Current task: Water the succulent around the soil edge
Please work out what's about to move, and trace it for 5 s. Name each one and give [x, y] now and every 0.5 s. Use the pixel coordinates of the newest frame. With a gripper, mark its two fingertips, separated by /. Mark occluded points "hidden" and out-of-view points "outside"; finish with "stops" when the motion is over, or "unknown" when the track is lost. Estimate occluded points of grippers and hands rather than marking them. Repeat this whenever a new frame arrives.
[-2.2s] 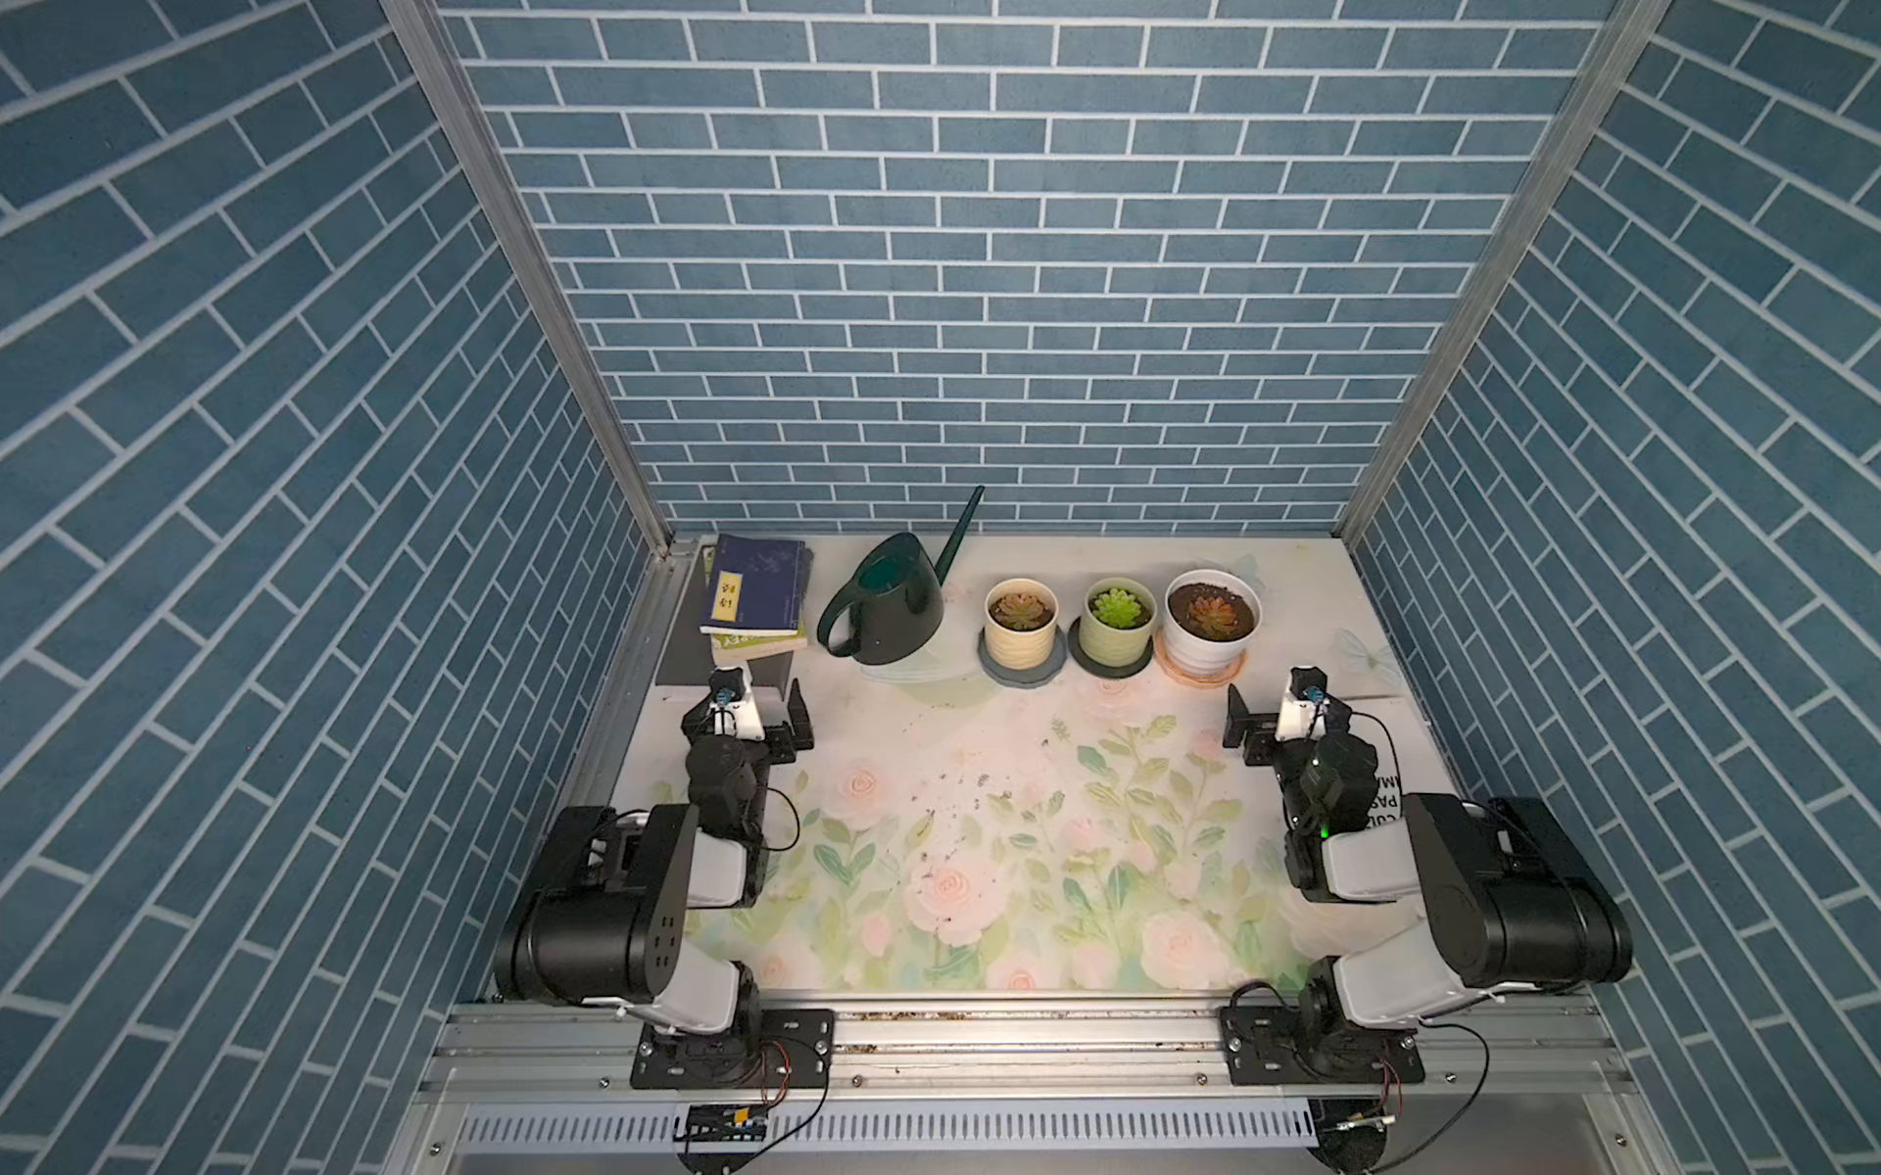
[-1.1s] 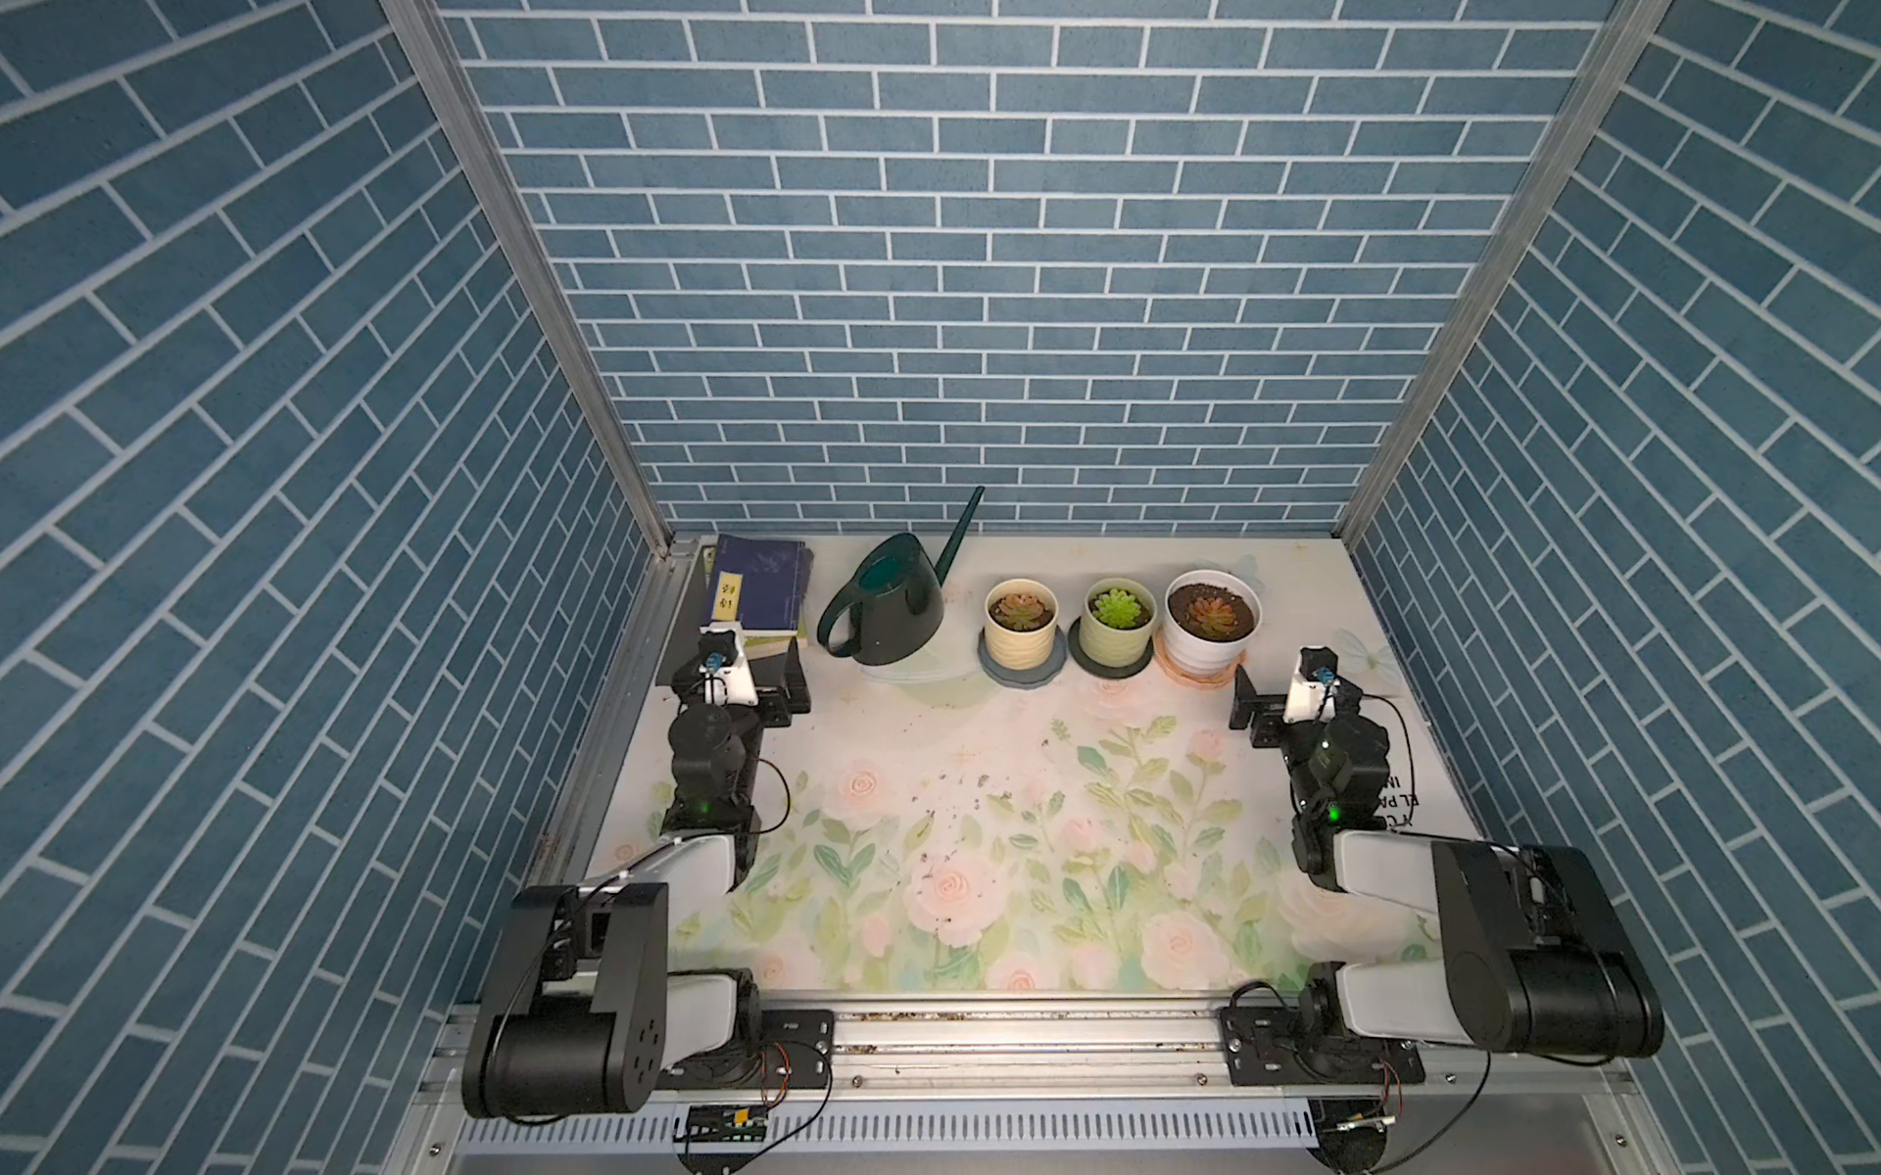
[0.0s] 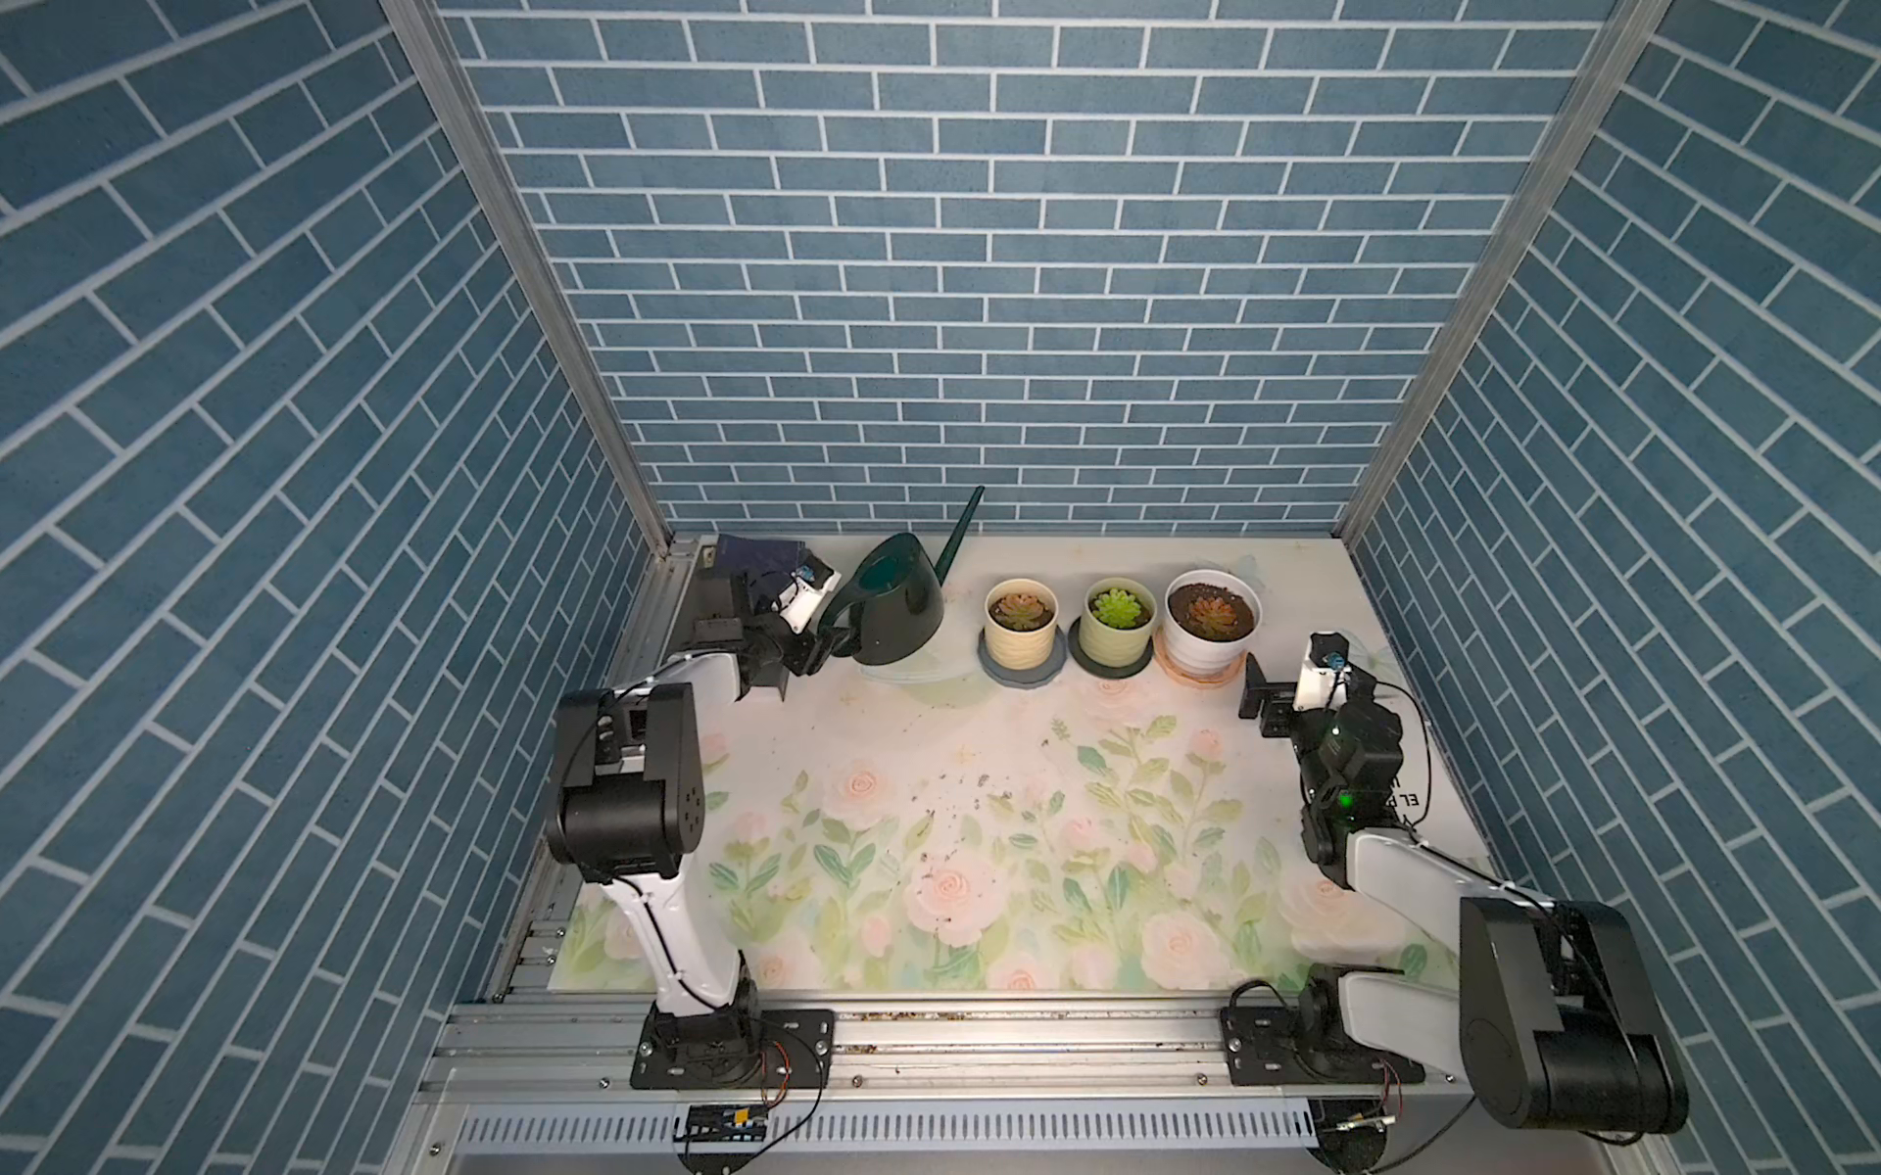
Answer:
dark green watering can: [893, 599] [900, 599] [908, 615] [906, 606] [896, 593] [879, 624] [870, 626] [897, 630] [903, 647] stops
left gripper: [823, 605]/[855, 632] [833, 609]/[859, 628] [845, 627]/[866, 642] [843, 615]/[863, 630] [836, 594]/[857, 608] [836, 610]/[857, 625] [835, 603]/[856, 618] [858, 594]/[878, 609] stops

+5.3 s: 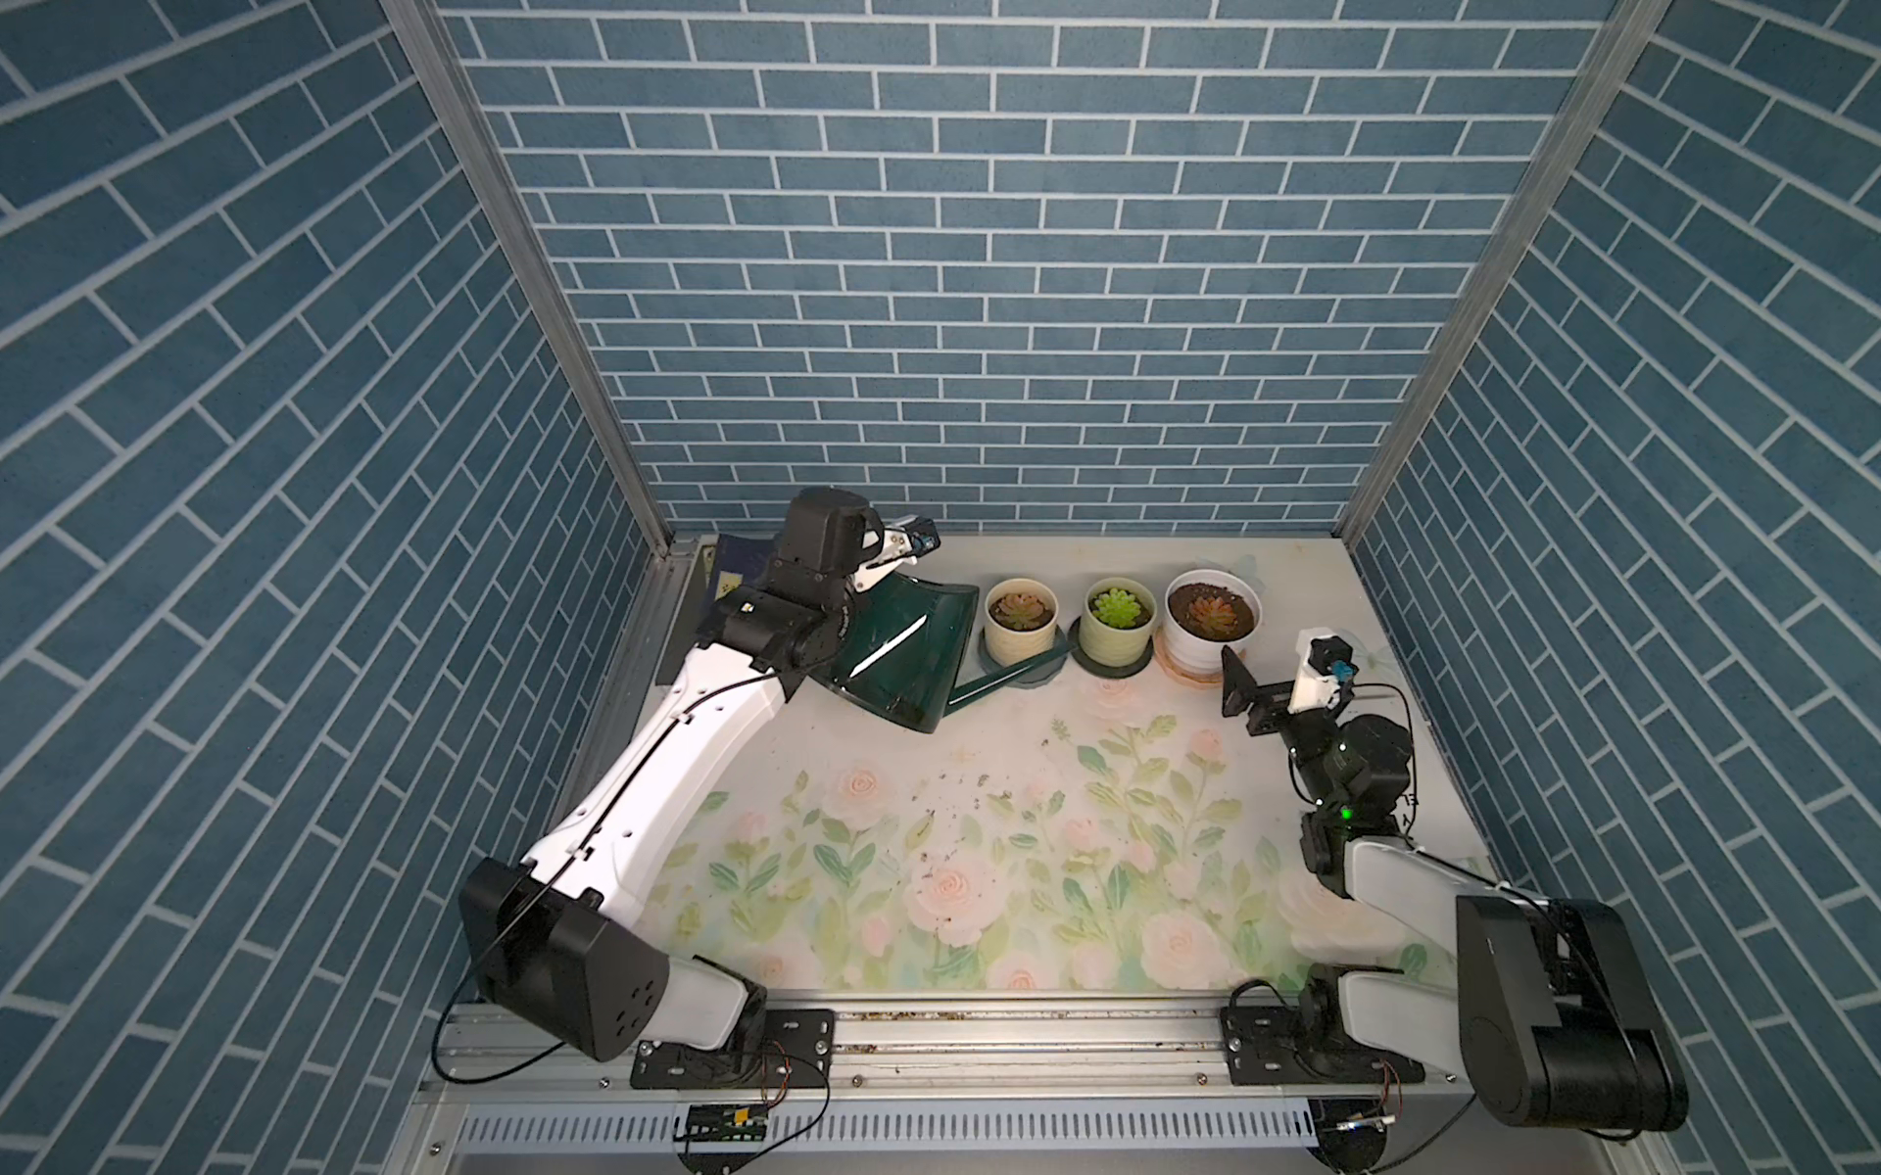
dark green watering can: [908, 652] [920, 643] [932, 617] [959, 636] [1004, 701] [1023, 740] [1026, 748] [1026, 749] [1026, 749] [1033, 747] [1043, 723]
left gripper: [855, 579]/[876, 590] [858, 576]/[879, 587] [841, 558]/[876, 576] [843, 585]/[893, 600] [888, 647]/[946, 669] [923, 684]/[984, 710] [915, 697]/[993, 733] [881, 647]/[951, 714] [880, 637]/[933, 706] [931, 656]/[974, 736] [970, 714]/[999, 790]
right gripper: [1223, 646]/[1331, 655] [1099, 655]/[1173, 661] [1055, 623]/[1126, 632] [1058, 645]/[1131, 639] [1133, 661]/[1216, 659] [1162, 662]/[1247, 666] [1164, 659]/[1251, 667] [1145, 674]/[1231, 679] [1089, 709]/[1164, 684] [1057, 745]/[1111, 694] [1073, 720]/[1126, 673]

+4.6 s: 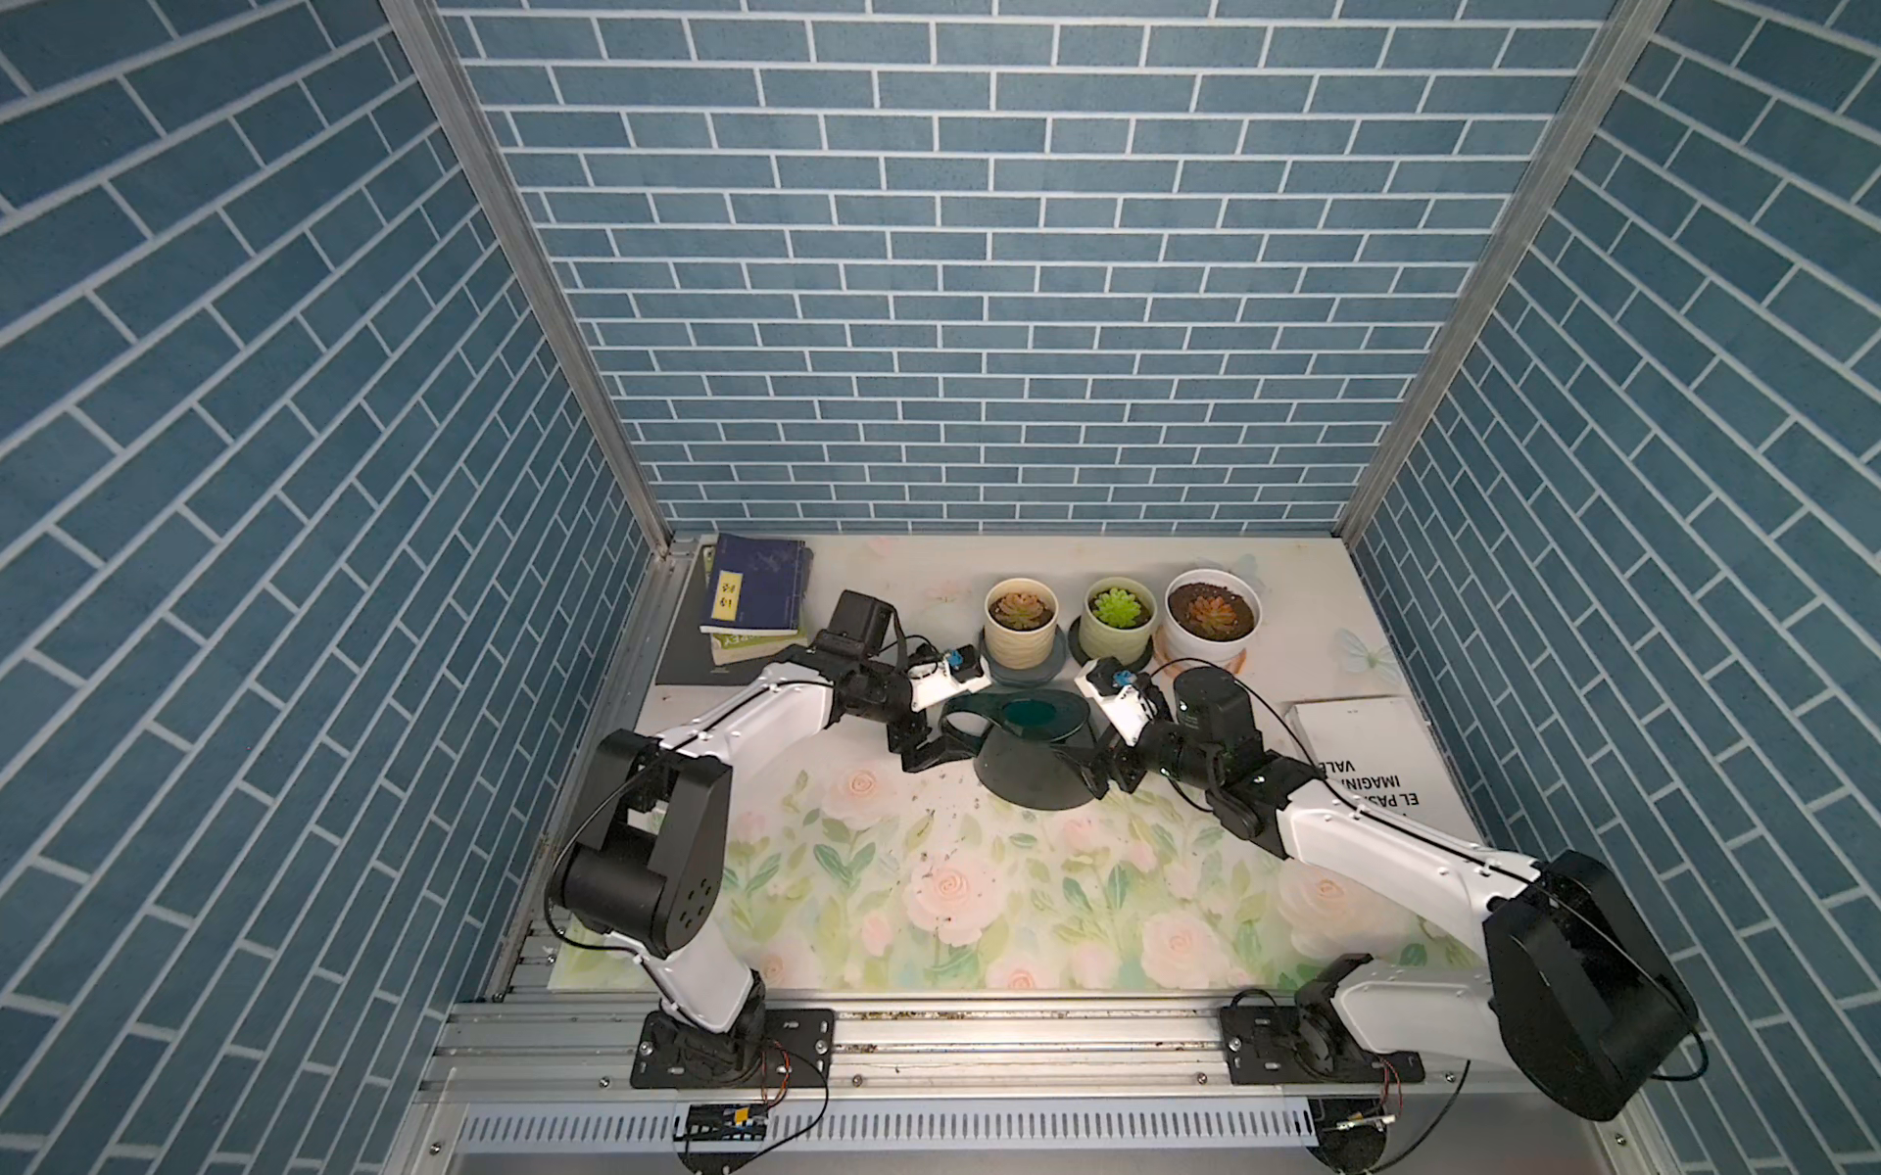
dark green watering can: [1035, 746] [1042, 723] [1038, 726] [1038, 726] [1037, 726] [1023, 725] [986, 670] [926, 630] [889, 613] [869, 613] [866, 630]
left gripper: [944, 661]/[985, 743] [972, 717]/[1003, 788] [983, 728]/[1022, 775] [992, 730]/[1027, 761] [996, 738]/[1019, 761] [988, 737]/[1005, 755] [942, 691]/[963, 705] [886, 651]/[906, 668] [857, 631]/[877, 649] [839, 630]/[859, 648] [836, 646]/[857, 663]
right gripper: [1052, 752]/[1102, 696] [1075, 718]/[1129, 672] [1083, 707]/[1144, 666] [1091, 690]/[1161, 661] [1094, 690]/[1164, 661] [1100, 688]/[1171, 659] [1151, 654]/[1230, 637] [1173, 634]/[1258, 629] stops

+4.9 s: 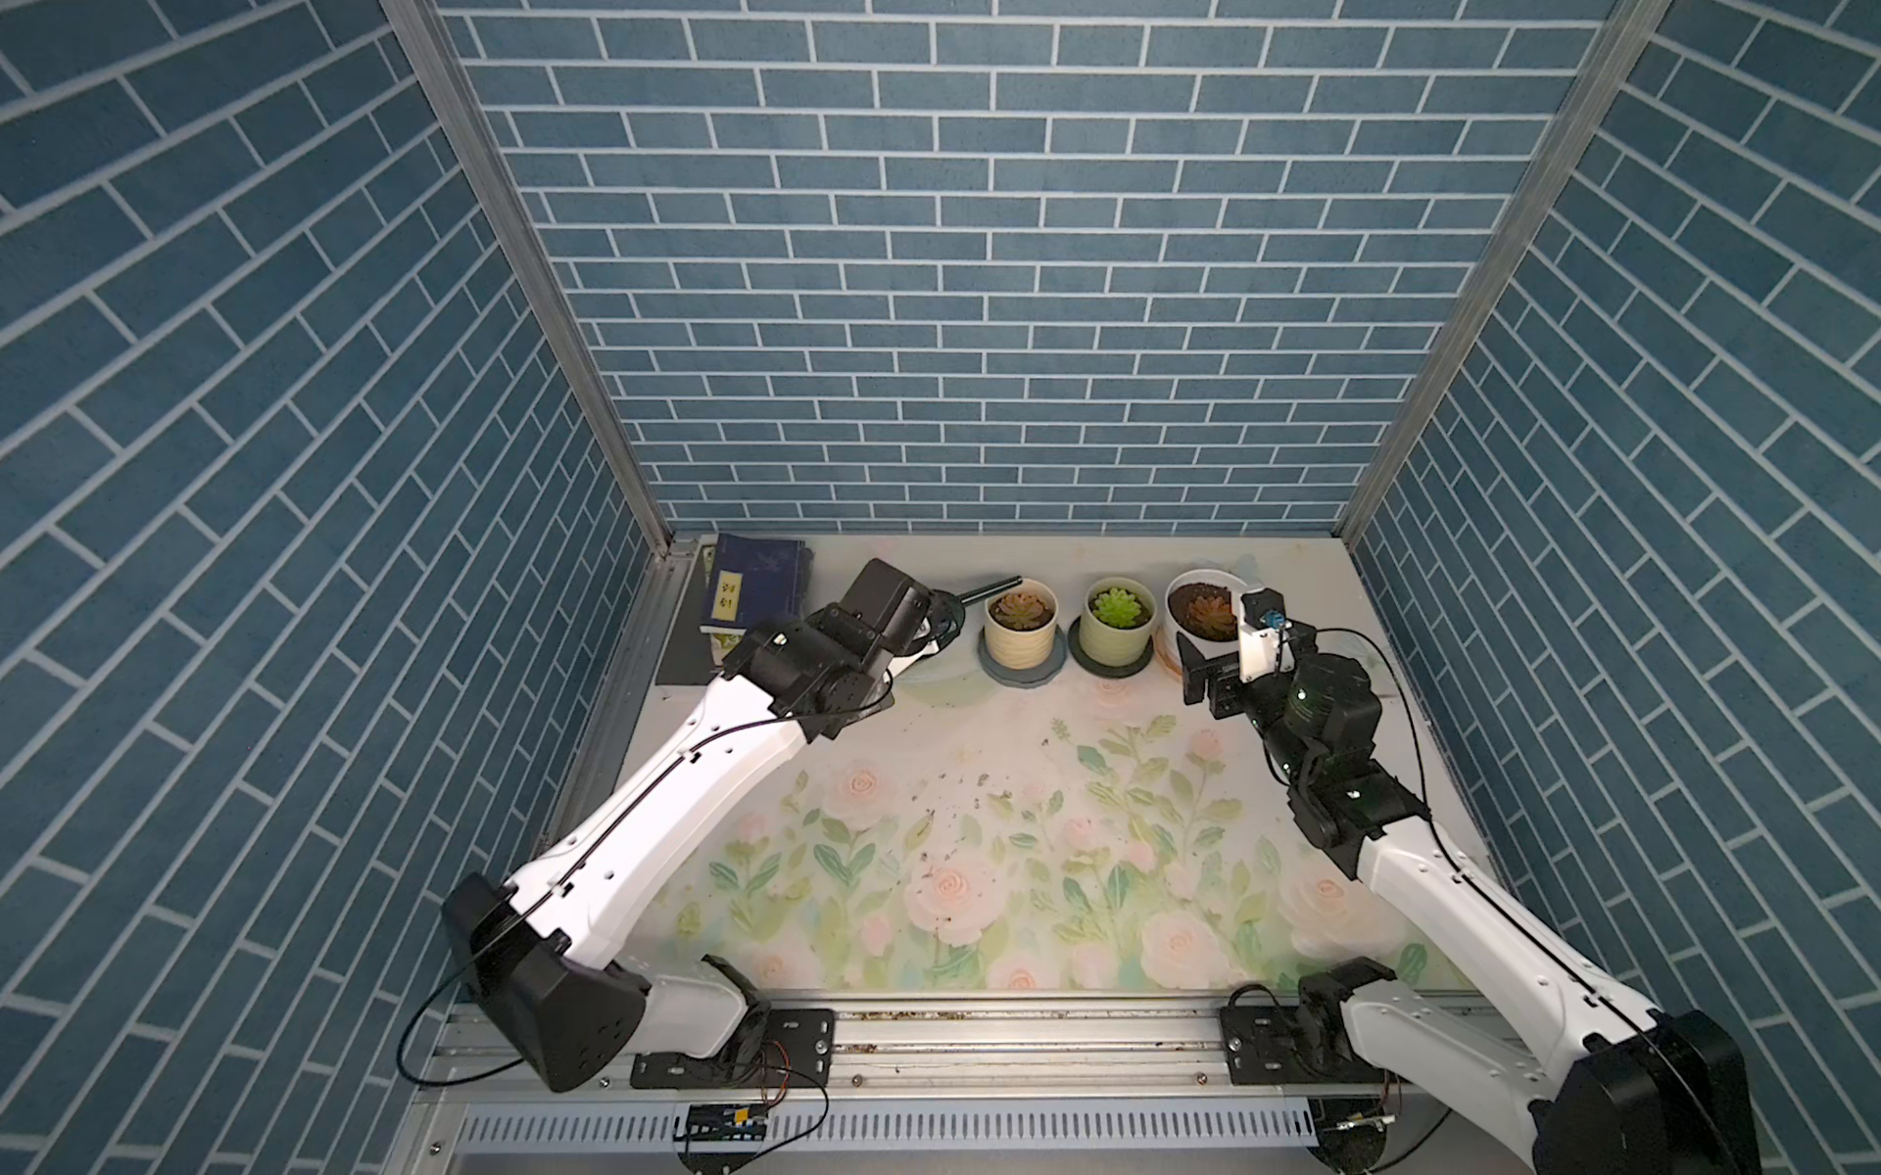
dark green watering can: [876, 634] [826, 614] [876, 616] [874, 646] [852, 641] [863, 627] [873, 626] [856, 644] [861, 633] [872, 647] [889, 637]
left gripper: [843, 649]/[864, 667] [808, 632]/[829, 649] [849, 633]/[870, 651] [848, 658]/[869, 675] [835, 652]/[856, 670] [852, 639]/[873, 657] [858, 640]/[879, 658] [842, 656]/[863, 674] [848, 647]/[868, 664] [853, 660]/[874, 677] [863, 651]/[883, 669]

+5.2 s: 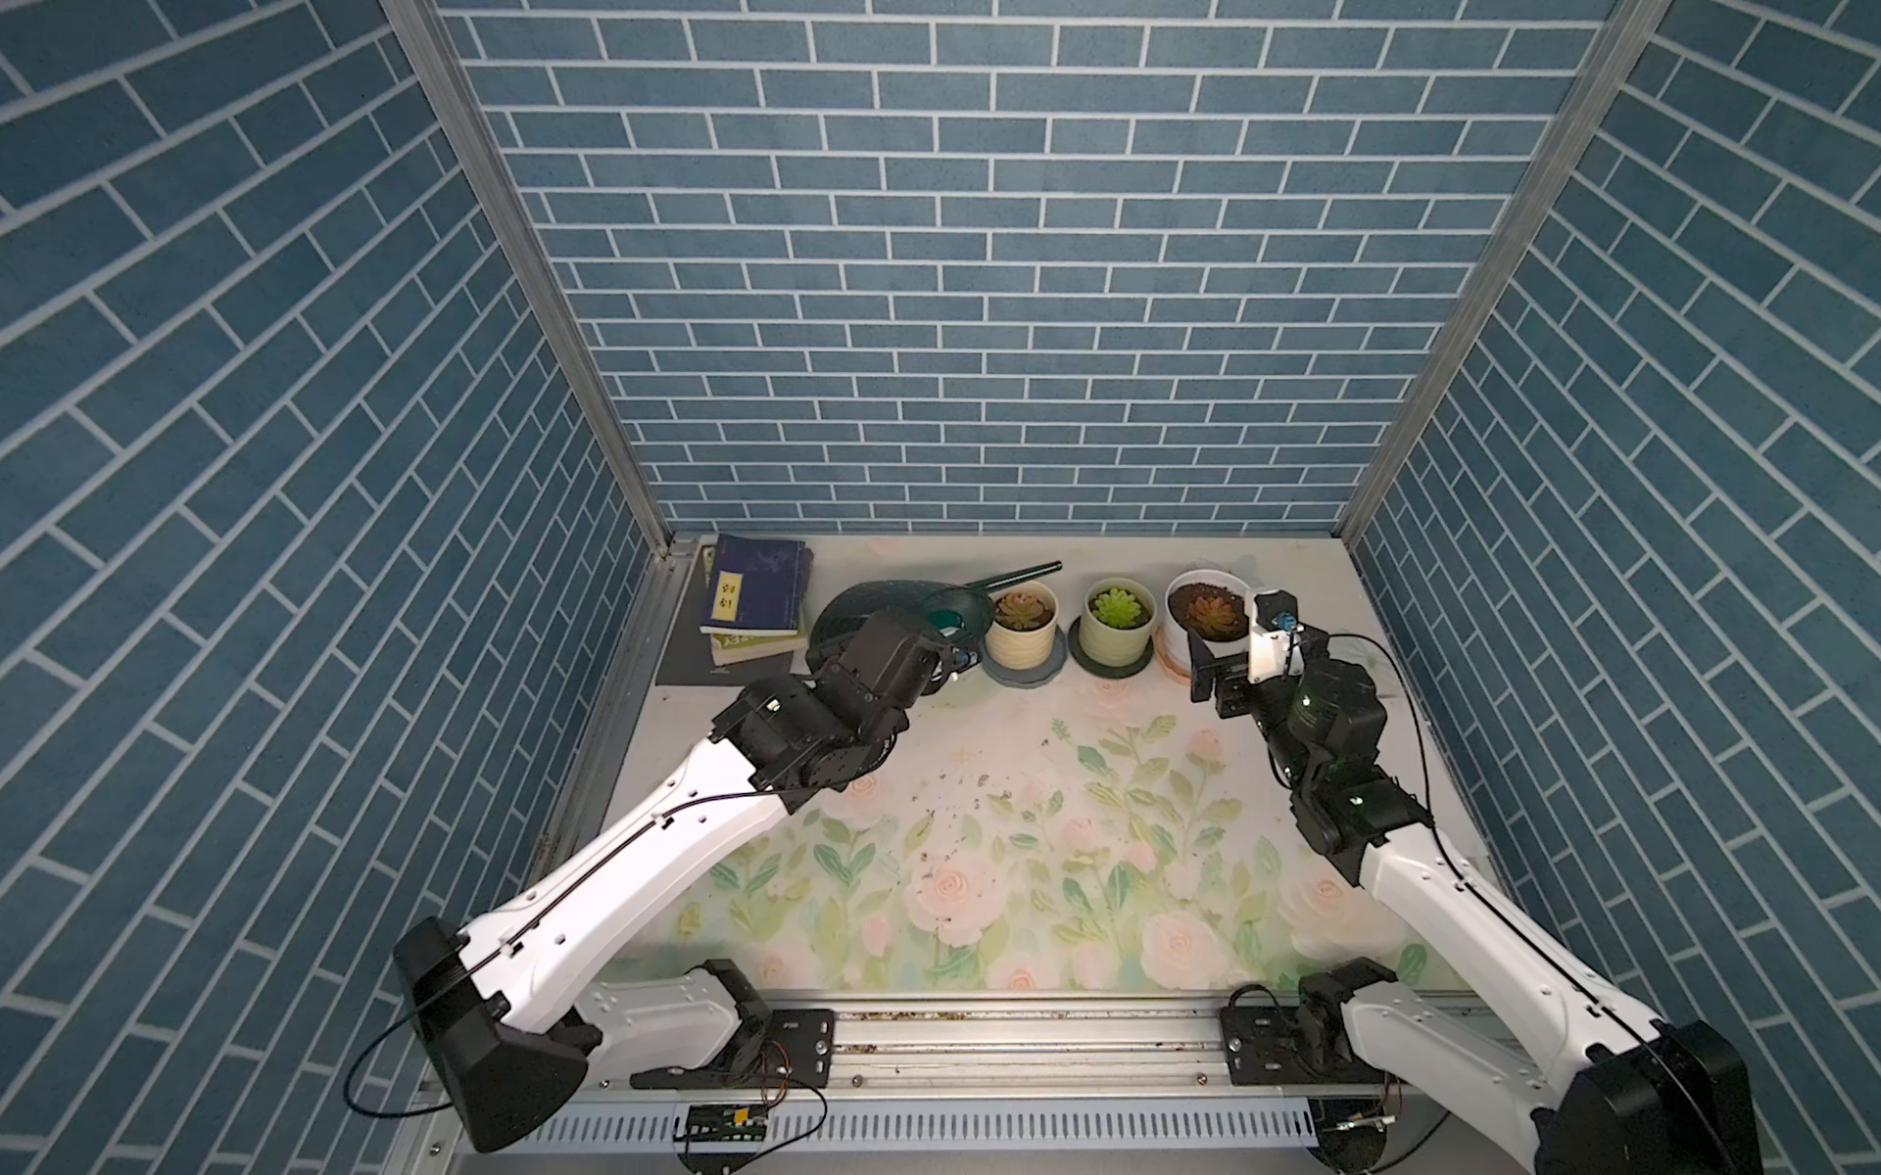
dark green watering can: [896, 629] [982, 620] [981, 610] [967, 606] [970, 611] [977, 614] [987, 606] [997, 598] [1001, 590] [1003, 583] [1005, 576]
left gripper: [867, 643]/[888, 661] [940, 634]/[961, 652] [949, 623]/[970, 641] [951, 618]/[971, 636] [960, 624]/[980, 642] [968, 629]/[988, 646] [977, 624]/[997, 640] [986, 618]/[1006, 633] [990, 613]/[1011, 627] stops
right gripper: [1187, 629]/[1276, 629] [1267, 626]/[1364, 643] stops

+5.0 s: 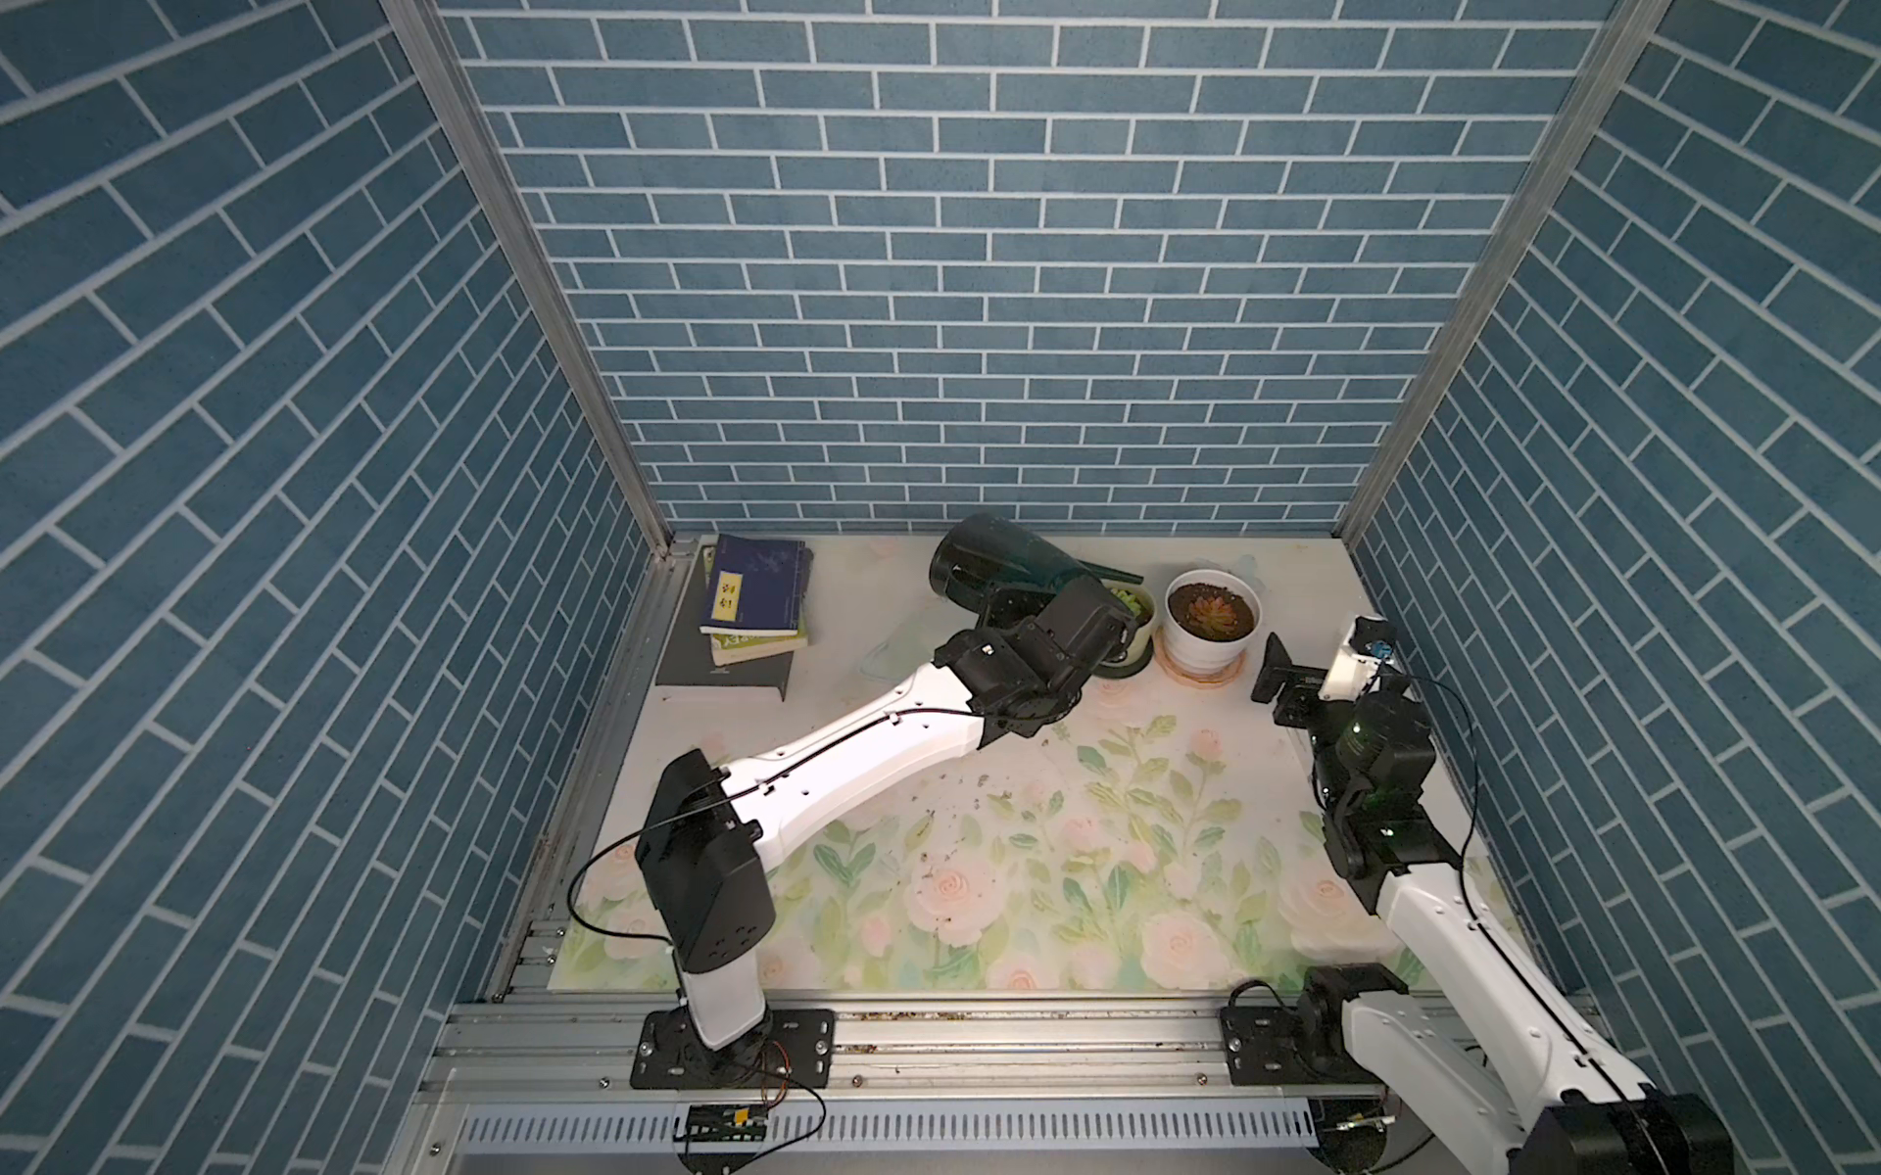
dark green watering can: [1005, 576] [999, 596] [968, 590] [966, 575] [988, 578] [1020, 585] [1057, 603] [1076, 611] [1069, 603] [1055, 590] [1055, 582]
left gripper: [996, 602]/[1017, 617] [988, 620]/[1008, 634] [963, 613]/[983, 628] [961, 602]/[982, 617] [974, 603]/[994, 618] [988, 607]/[1008, 622] [1015, 620]/[1035, 637] [1032, 624]/[1052, 642] [1030, 615]/[1050, 633] [1029, 606]/[1049, 623] [1038, 602]/[1058, 620]
right gripper: [1276, 632]/[1375, 652] [1276, 632]/[1375, 652] [1276, 632]/[1375, 652] [1276, 632]/[1375, 652] [1276, 632]/[1375, 652] [1276, 632]/[1375, 652] [1298, 630]/[1398, 649] [1327, 630]/[1427, 649] stops

